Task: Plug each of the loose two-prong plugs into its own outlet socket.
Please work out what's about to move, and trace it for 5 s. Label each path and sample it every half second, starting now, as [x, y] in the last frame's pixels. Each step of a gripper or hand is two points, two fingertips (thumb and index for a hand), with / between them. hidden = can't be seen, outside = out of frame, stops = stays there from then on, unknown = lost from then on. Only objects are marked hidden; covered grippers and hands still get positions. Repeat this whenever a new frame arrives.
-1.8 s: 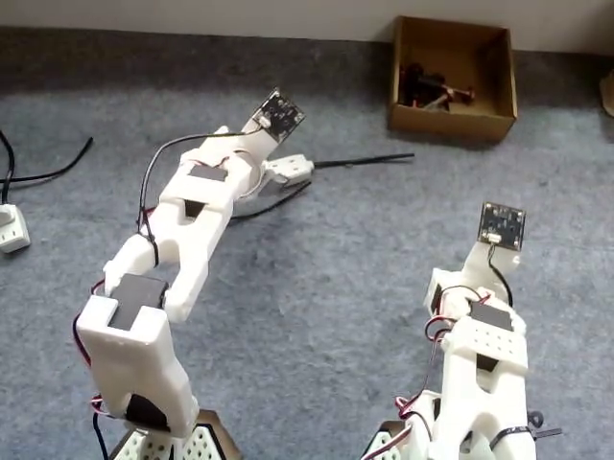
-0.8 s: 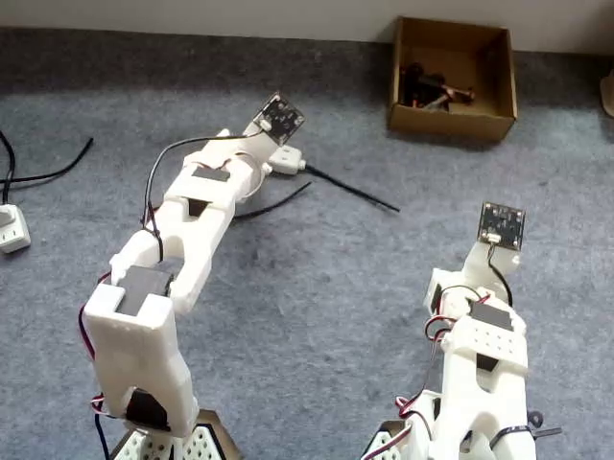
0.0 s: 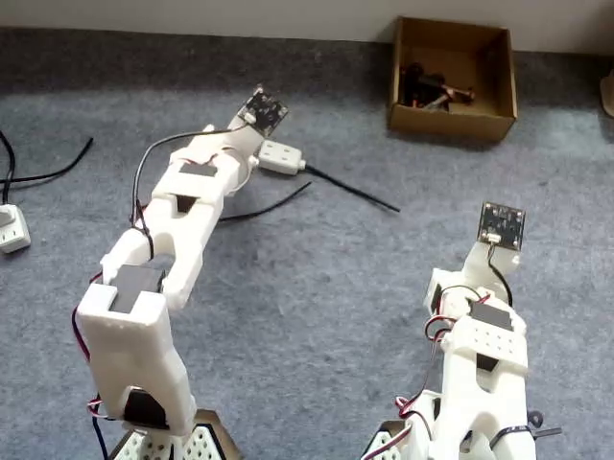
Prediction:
white outlet socket with black cord: [282, 158] [282, 158] [282, 158] [282, 158] [282, 158] [282, 158] [282, 158] [282, 158] [282, 161] [281, 179] [278, 210]
left gripper: [227, 157]/[234, 161] [209, 126]/[216, 130] [203, 106]/[216, 110] [216, 115]/[240, 124] [230, 130]/[280, 141] [235, 137]/[293, 147] [237, 141]/[297, 150] [236, 146]/[298, 151] [234, 150]/[299, 153] [231, 159]/[295, 165] [228, 179]/[287, 193]
human hand: outside outside outside [146, 458]/[207, 450] [152, 458]/[247, 456] [158, 458]/[262, 451] [164, 458]/[264, 446] [166, 458]/[253, 446] [169, 458]/[243, 450] outside outside

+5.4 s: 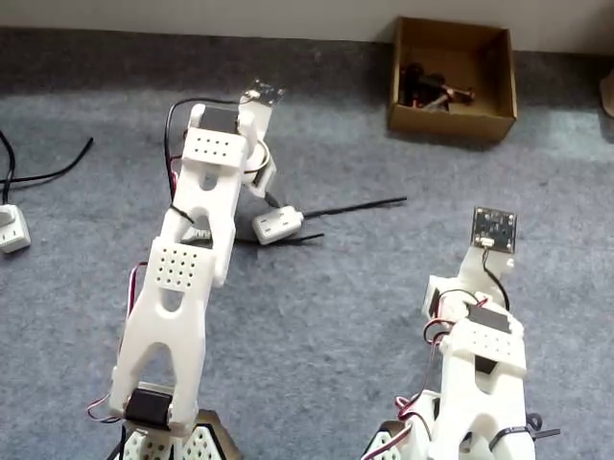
white outlet socket with black cord: [279, 223] [279, 223] [279, 223] [279, 223] [279, 223] [279, 223] [279, 223] [279, 223] [279, 223] [282, 229] [294, 244]
left gripper: [228, 193]/[279, 206] [230, 194]/[275, 206] [239, 195]/[261, 200] [235, 178]/[251, 182] [231, 161]/[241, 165] [235, 169]/[243, 172] [240, 181]/[247, 184] [238, 186]/[245, 187] [242, 193]/[253, 195] [256, 206]/[267, 208] [277, 225]/[285, 227]

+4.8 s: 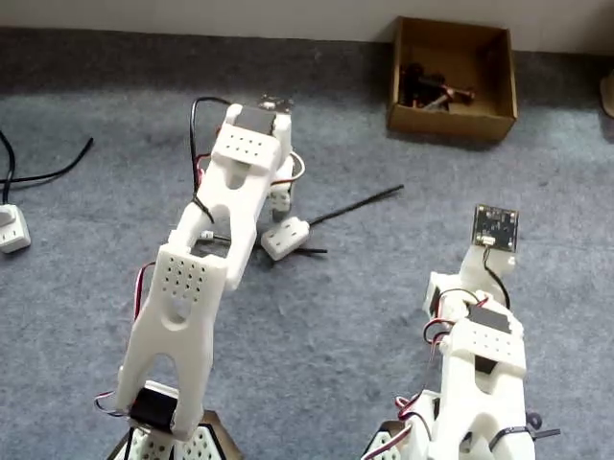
white outlet socket with black cord: [286, 238] [305, 253] [325, 260] [345, 267] [354, 270] stops
left gripper: [271, 217]/[279, 218] [286, 237]/[295, 239] [305, 245]/[313, 247] [324, 254]/[331, 256] [329, 235]/[336, 238] [291, 199]/[299, 201] [249, 194]/[257, 197] [212, 223]/[220, 225] [175, 251]/[183, 252] [150, 268]/[158, 269] [129, 275]/[136, 275]
right gripper: [468, 301]/[476, 303] [468, 301]/[476, 303] [468, 301]/[476, 303] [468, 301]/[476, 303] [468, 301]/[476, 303] [467, 303]/[475, 305] [462, 305]/[469, 306] [452, 302]/[460, 303] [443, 299]/[451, 299] [417, 286]/[425, 285] [367, 261]/[375, 258]

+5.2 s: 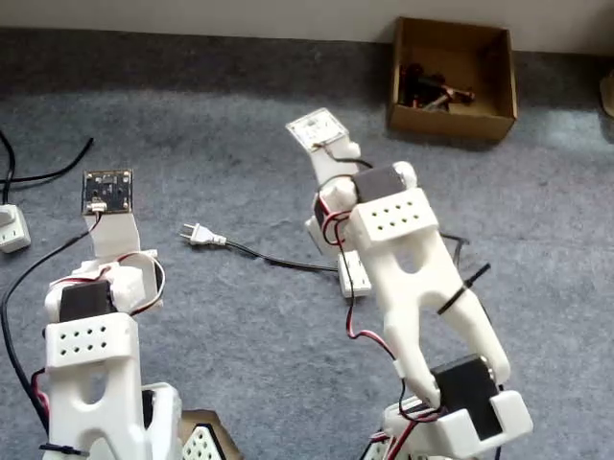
left gripper: [119, 277]/[127, 277] [110, 280]/[118, 279] [97, 287]/[105, 287] [97, 287]/[105, 287] [91, 289]/[98, 287] [85, 290]/[92, 288] stops
right gripper: [344, 250]/[351, 246] [279, 242]/[287, 236] [230, 250]/[242, 227] [217, 252]/[233, 221] [211, 264]/[226, 227] [205, 276]/[218, 234] [207, 263]/[216, 229] [210, 253]/[216, 227] stops

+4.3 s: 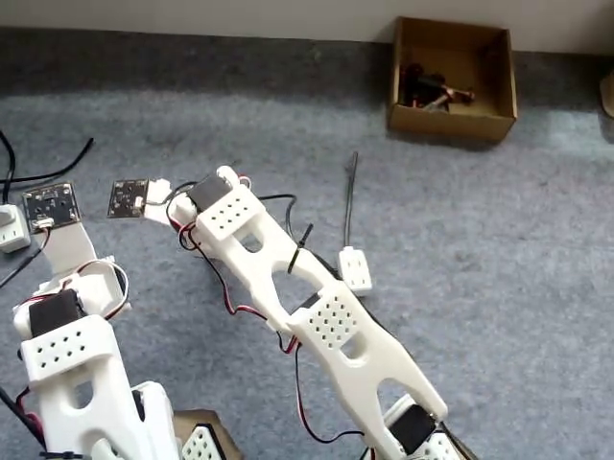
white two-prong plug with black cord: [205, 236] [205, 236] [205, 236] [205, 236] [207, 235] [219, 230] [240, 218] [258, 201] [273, 191] [295, 209] [330, 214]
left gripper: [83, 289]/[91, 287] [83, 289]/[91, 287] [83, 289]/[91, 287] [83, 289]/[91, 287] [83, 287]/[90, 286] [83, 287]/[90, 286] [83, 287]/[90, 286] [83, 289]/[91, 287] [84, 290]/[92, 288] [87, 289]/[94, 287] [97, 283]/[105, 282]
right gripper: [207, 256]/[213, 229] [208, 253]/[214, 230] [209, 250]/[214, 230] [210, 247]/[215, 231] [212, 244]/[218, 231] [223, 244]/[230, 230] [243, 235]/[252, 223] [259, 218]/[269, 208] [273, 208]/[284, 200] [296, 225]/[307, 217] [332, 232]/[342, 223]

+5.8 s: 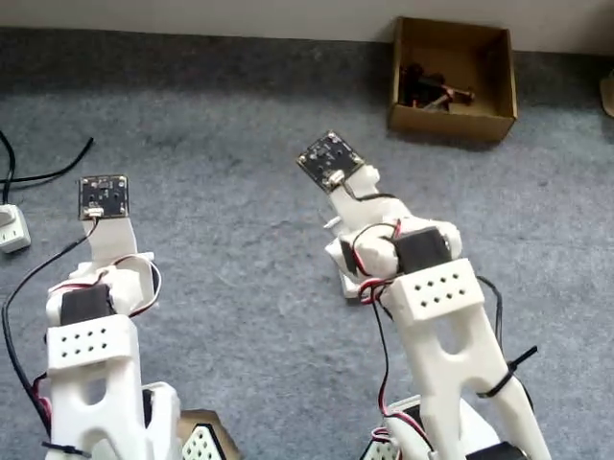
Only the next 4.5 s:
white two-prong plug with black cord: [343, 225] [339, 218] [314, 198] [286, 203] [261, 215] [242, 226] [230, 236] [227, 239] [226, 241] [229, 244]
left gripper: [116, 273]/[124, 272] [135, 251]/[143, 251] [156, 233]/[164, 234] [167, 218]/[175, 219] [180, 206]/[187, 207] [201, 203]/[207, 204] [211, 206]/[217, 205] [212, 216]/[218, 215] [211, 222]/[217, 221] [209, 221]/[215, 220]
right gripper: [345, 245]/[357, 237] [339, 237]/[350, 229] [312, 219]/[325, 210] [285, 224]/[299, 214] [262, 233]/[275, 223] [241, 243]/[255, 231] [232, 253]/[244, 239] [230, 256]/[241, 241] stops

